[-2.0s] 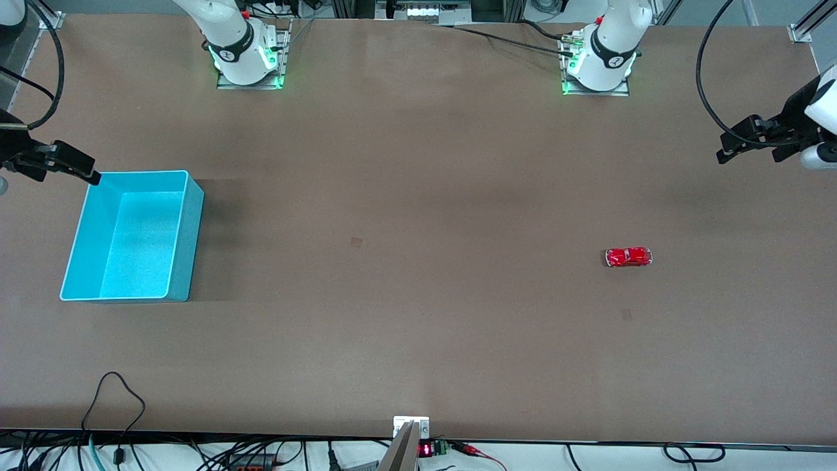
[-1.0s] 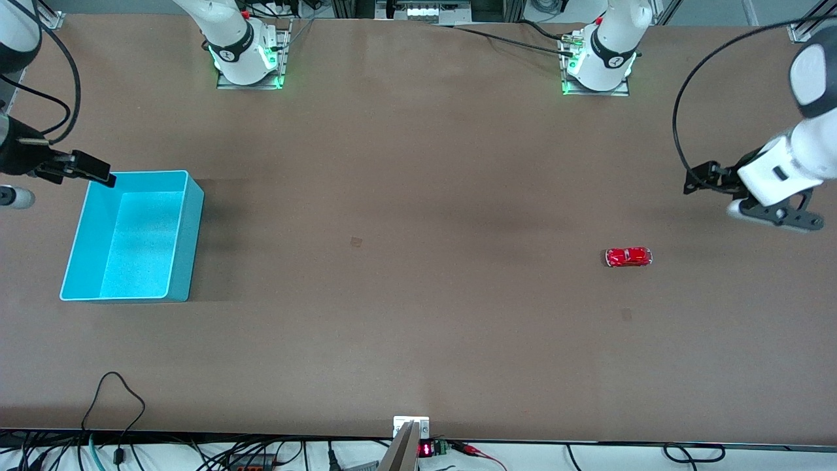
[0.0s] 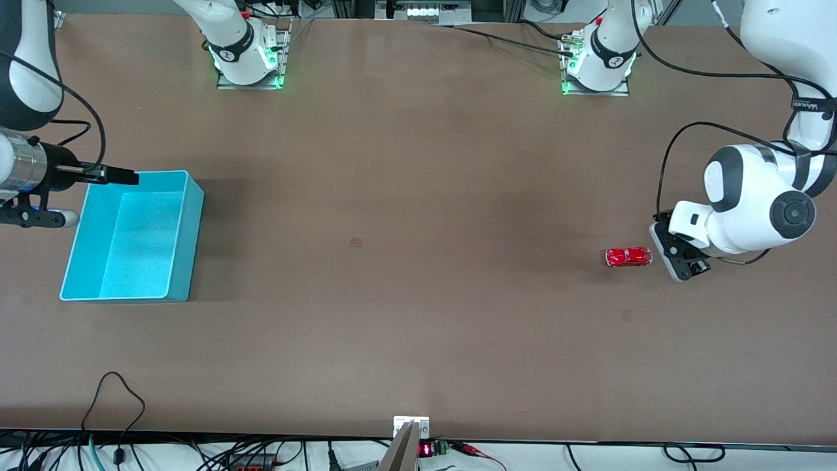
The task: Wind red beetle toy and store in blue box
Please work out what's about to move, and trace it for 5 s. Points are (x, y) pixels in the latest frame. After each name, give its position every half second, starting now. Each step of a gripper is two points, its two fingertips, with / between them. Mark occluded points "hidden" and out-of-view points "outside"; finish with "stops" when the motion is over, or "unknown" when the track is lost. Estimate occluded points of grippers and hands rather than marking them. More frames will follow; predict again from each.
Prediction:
red beetle toy car: (628, 256) (628, 256) (628, 256) (628, 256) (628, 256) (628, 256) (628, 256) (628, 256) (633, 256) (666, 254) (686, 252)
robot's left gripper: (654, 231)/(671, 264) (653, 243)/(664, 278) (646, 240)/(656, 274) (639, 242)/(647, 275) (631, 240)/(637, 272) (630, 246)/(634, 267) (631, 249)/(634, 266) (631, 249)/(634, 266) (636, 249)/(638, 265) (669, 246)/(672, 262) (692, 245)/(695, 261)

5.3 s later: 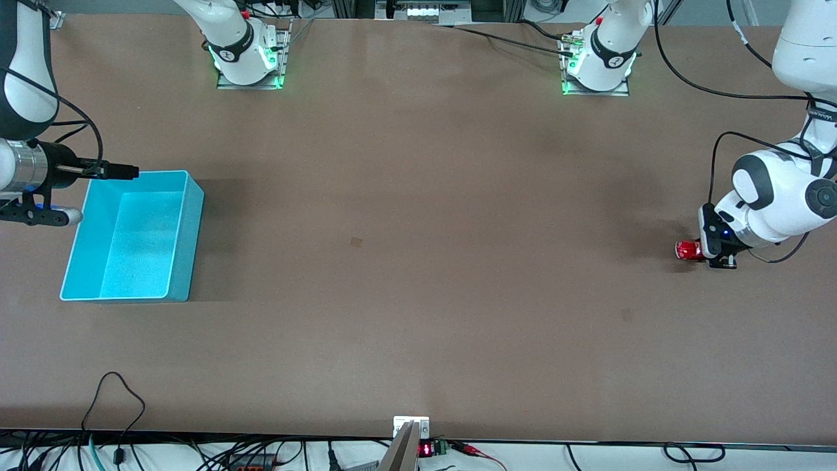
red beetle toy car: (698, 250) (582, 244) (465, 239) (290, 229) (241, 223) (232, 222) stops
robot's left gripper: (700, 243)/(703, 260) (709, 231)/(708, 267) (699, 224)/(700, 263) (661, 230)/(679, 269) (680, 248)/(716, 278) (710, 234)/(760, 243) (724, 201)/(775, 202) (723, 187)/(773, 186) (723, 170)/(773, 169) (717, 170)/(768, 169) (714, 167)/(765, 167)
robot's right gripper: (94, 167)/(135, 172) (94, 167)/(135, 172) (94, 167)/(135, 172) (94, 167)/(135, 172) (94, 167)/(135, 172) (105, 169)/(147, 172) (135, 184)/(175, 176) (156, 205)/(188, 182) (180, 212)/(197, 179) (208, 214)/(216, 181) (225, 225)/(228, 194)

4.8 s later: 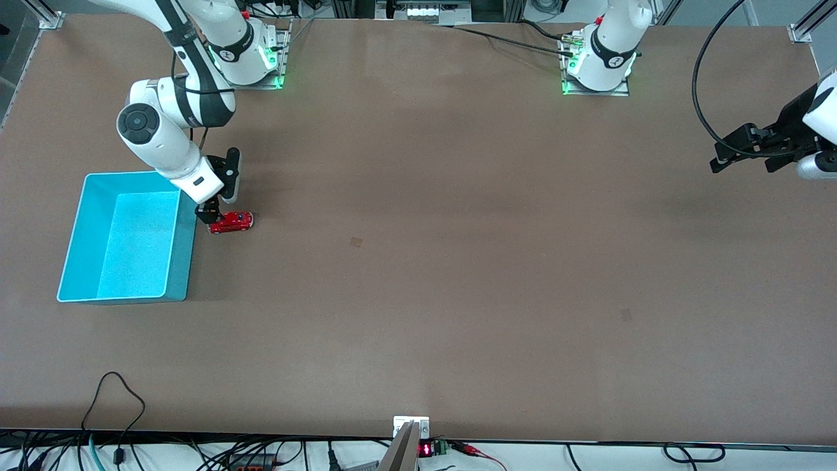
red beetle toy car: (232, 222) (232, 222) (232, 222) (232, 222) (227, 221) (204, 219) (161, 221) (135, 219) (145, 214) (153, 211) (154, 209)
robot's right gripper: (220, 219)/(225, 188) (229, 227)/(230, 197) (226, 230)/(227, 200) (227, 229)/(228, 204) (227, 227)/(228, 214) (203, 224)/(209, 209) (137, 227)/(153, 215) (119, 217)/(136, 212) (138, 211)/(154, 211) stops

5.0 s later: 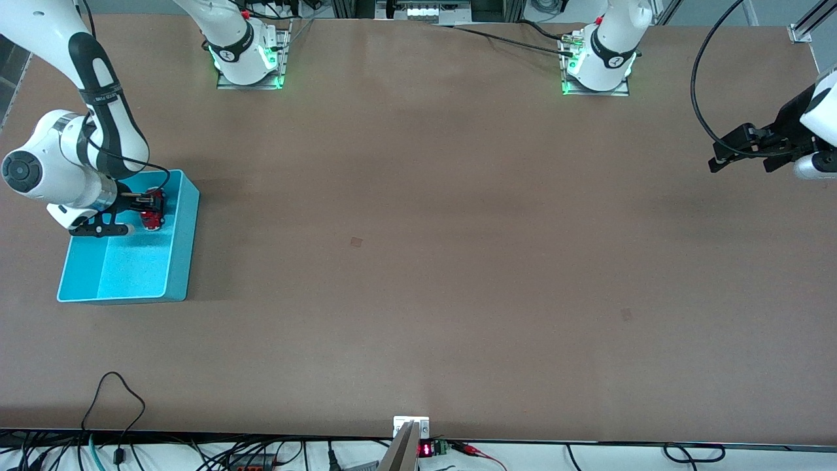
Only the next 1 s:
robot's right gripper: (140, 208)/(157, 208) (106, 219)/(143, 219) (69, 218)/(114, 214)

